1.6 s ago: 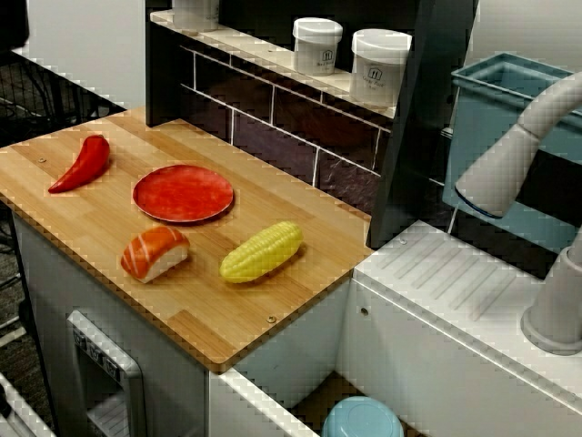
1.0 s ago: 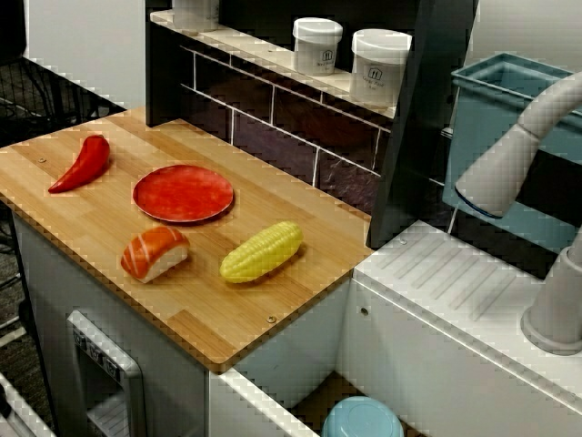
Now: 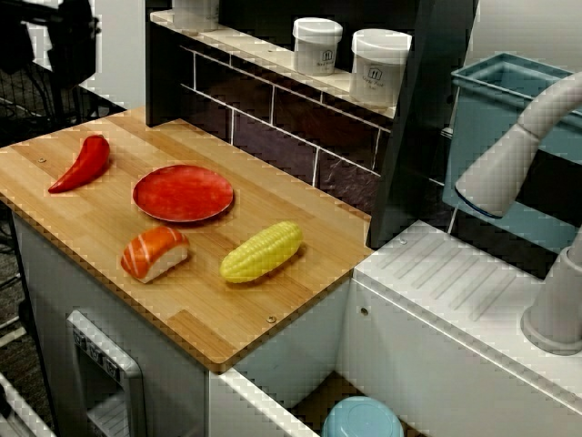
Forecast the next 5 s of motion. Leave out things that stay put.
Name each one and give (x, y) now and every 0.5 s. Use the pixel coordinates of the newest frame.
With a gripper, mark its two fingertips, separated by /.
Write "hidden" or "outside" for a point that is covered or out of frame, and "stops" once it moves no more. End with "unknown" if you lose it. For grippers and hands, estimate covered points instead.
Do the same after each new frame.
black robot gripper: (10, 73)/(69, 88) (41, 79)/(93, 99) (53, 71)/(100, 92) (37, 40)/(82, 56) (30, 36)/(74, 47) (27, 33)/(70, 40) (26, 43)/(69, 49) (38, 67)/(81, 74) (60, 91)/(103, 100) (57, 125)/(100, 135) (62, 140)/(105, 149)

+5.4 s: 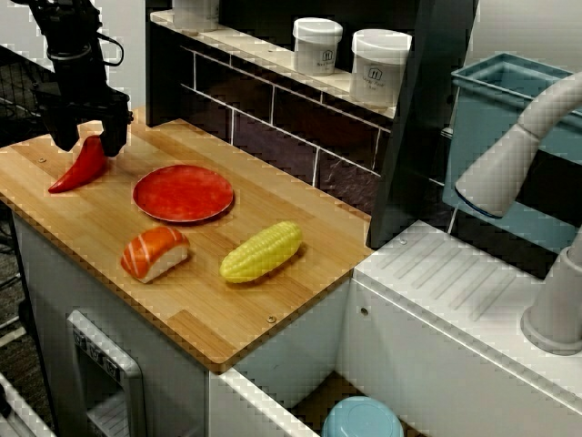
red chili pepper: (85, 165) (85, 165) (85, 165) (84, 165) (81, 157) (76, 137) (71, 109) (79, 101) (89, 94) (95, 75) (107, 68)
black robot gripper: (67, 151)/(111, 157) (69, 151)/(112, 156) (68, 156)/(112, 161) (73, 163)/(111, 169) (75, 157)/(107, 164) (72, 137)/(104, 144) (71, 110)/(102, 117) (85, 97)/(111, 110) (99, 89)/(123, 105) (104, 70)/(126, 86) (115, 64)/(134, 78)

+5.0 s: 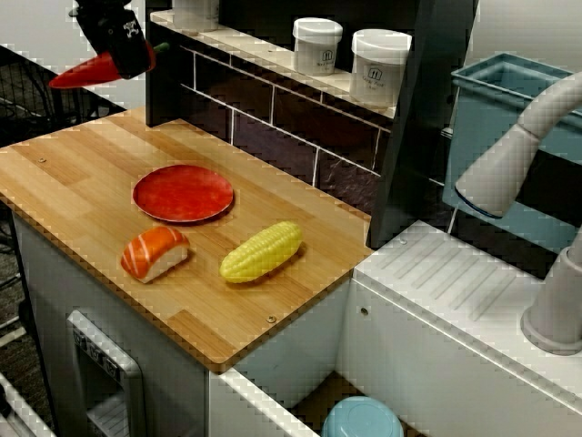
red chili pepper: (107, 68) (123, 76) (130, 83) (131, 100) (148, 121) (189, 147) (230, 174) (248, 192) (266, 212) stops
black robot gripper: (115, 64)/(134, 78) (132, 72)/(147, 88) (138, 80)/(150, 97) (140, 98)/(151, 116) (158, 119)/(168, 139) (199, 147)/(209, 167) (241, 174)/(249, 196) (257, 191)/(268, 213) (271, 204)/(284, 225) (254, 194)/(272, 220) (212, 152)/(233, 175)

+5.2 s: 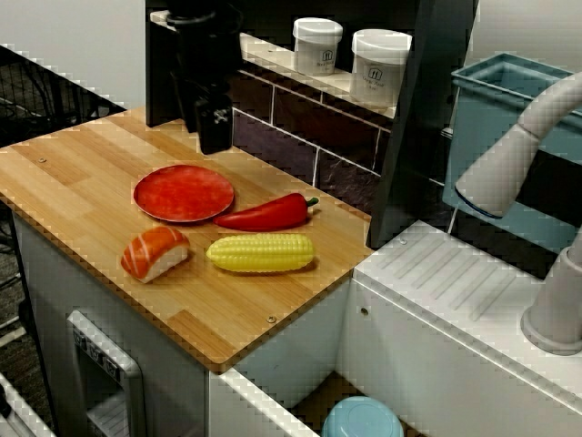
salmon sushi: (155, 254) (155, 254) (155, 254) (155, 254) (155, 254) (154, 253) (151, 247) (145, 205) (140, 143) (148, 132) (180, 138)
black robot gripper: (194, 132)/(215, 153) (141, 145)/(168, 170) (108, 168)/(144, 193) (104, 198)/(144, 226) (114, 229)/(153, 261) (120, 250)/(157, 282) (124, 249)/(156, 277) (119, 208)/(151, 234) (112, 148)/(146, 170) (123, 136)/(155, 159) (157, 143)/(185, 165)

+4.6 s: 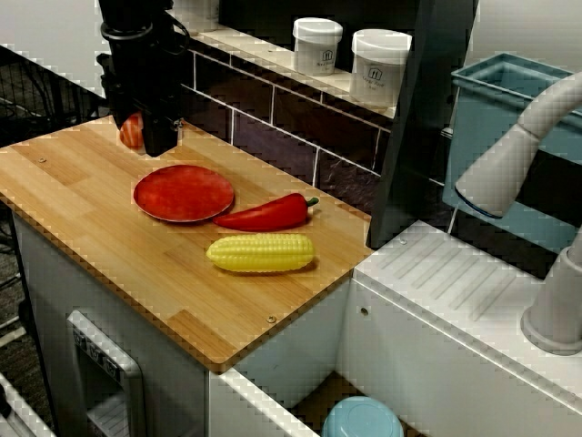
salmon sushi: (150, 130) (182, 142) (190, 158) (186, 165) (182, 173) (178, 181) (174, 188) stops
black robot gripper: (125, 134)/(156, 157) (159, 146)/(186, 168) (166, 161)/(194, 183) (161, 164)/(187, 187) (154, 157)/(183, 179) (147, 150)/(179, 170) (141, 143)/(176, 162) (124, 137)/(157, 152) (116, 140)/(148, 151) (118, 149)/(150, 163) (122, 149)/(154, 166)

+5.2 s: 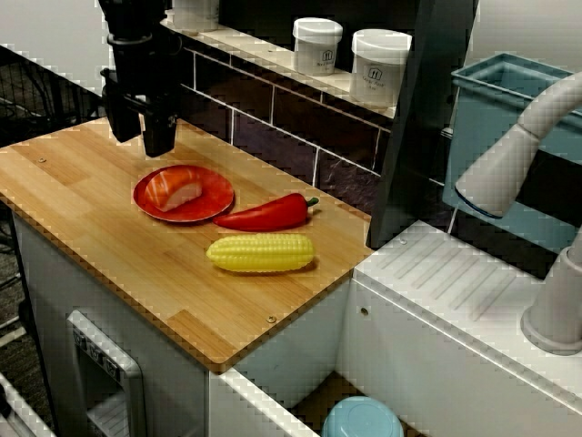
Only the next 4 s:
yellow corn cob: (261, 253) (261, 253) (261, 253) (261, 253) (261, 253) (261, 253) (263, 254) (256, 247) (233, 204)
black robot gripper: (123, 142)/(155, 157) (136, 166)/(164, 185) (158, 165)/(185, 188) (196, 181)/(215, 209) (216, 196)/(233, 227) (228, 215)/(249, 249) (235, 246)/(259, 283) (230, 249)/(251, 281) (205, 206)/(227, 234)

